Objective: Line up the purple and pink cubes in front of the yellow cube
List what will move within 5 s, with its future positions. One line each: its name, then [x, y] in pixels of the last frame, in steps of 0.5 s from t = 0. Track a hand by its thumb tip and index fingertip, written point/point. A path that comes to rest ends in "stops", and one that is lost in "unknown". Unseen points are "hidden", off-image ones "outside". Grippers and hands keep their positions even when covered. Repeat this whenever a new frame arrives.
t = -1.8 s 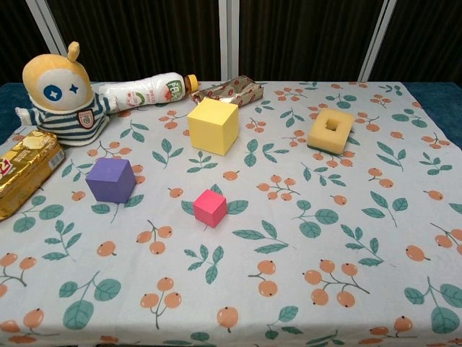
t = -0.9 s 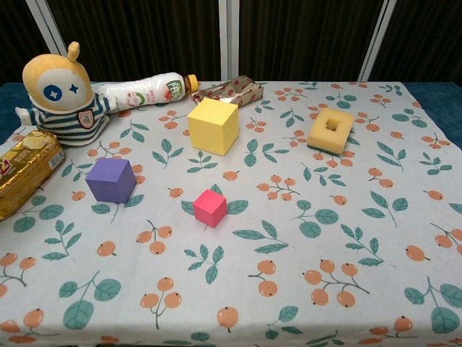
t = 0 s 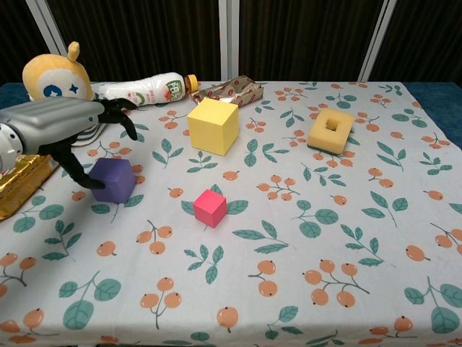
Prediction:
purple cube: [111, 180] [115, 178] [128, 166] [162, 159] [191, 153] [198, 155] [203, 160] [202, 160] [202, 160] [203, 156] [205, 151]
five-fingered robot hand: [103, 186]/[136, 139] [111, 195]/[132, 160] [126, 181]/[143, 149] [159, 174]/[179, 144] [188, 169]/[209, 141] [194, 169]/[215, 143] [196, 170]/[224, 131] [199, 168]/[248, 98] [203, 172]/[254, 107] [206, 167]/[251, 102] [209, 161]/[252, 97]

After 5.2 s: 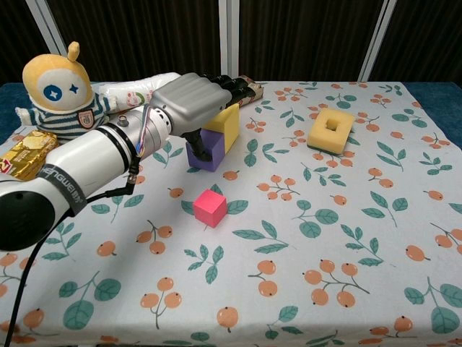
pink cube: [210, 208] [210, 208] [210, 208] [210, 208] [210, 208] [210, 205] [203, 182] [197, 171] [195, 173] stops
five-fingered robot hand: [210, 158]/[253, 95] [206, 161]/[252, 100] [190, 182]/[247, 129] [175, 224]/[229, 191] [196, 223]/[232, 194] [199, 215]/[224, 195] [192, 191]/[218, 176] [187, 179]/[212, 164] [184, 178]/[210, 162] [184, 181]/[219, 156] [195, 184]/[249, 143]

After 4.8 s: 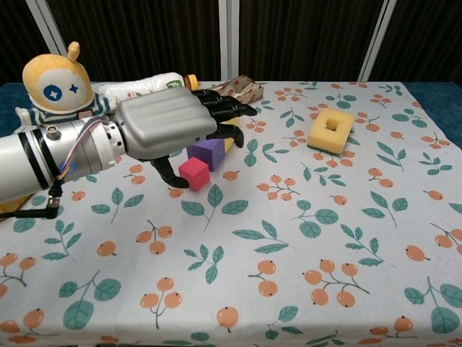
pink cube: [194, 174] [194, 174] [194, 174] [193, 173] [193, 171] [194, 172] [194, 172] [195, 171] [198, 170] [199, 166] [199, 166]
five-fingered robot hand: [188, 186]/[240, 146] [207, 182]/[262, 138] [218, 177]/[274, 130] [213, 170]/[266, 126] [213, 168]/[266, 124] [199, 177]/[258, 134] [186, 182]/[248, 138] [192, 182]/[253, 137] [200, 181]/[259, 135] [201, 177]/[259, 131] [198, 176]/[253, 126]

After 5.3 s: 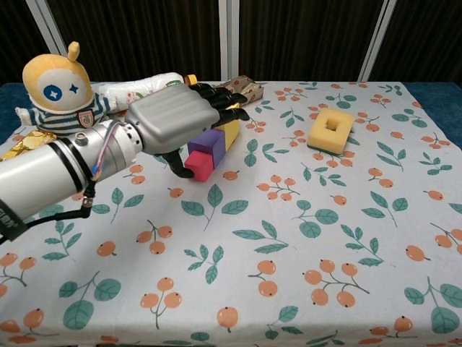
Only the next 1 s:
five-fingered robot hand: [193, 175]/[247, 119] [66, 111]/[97, 20] outside

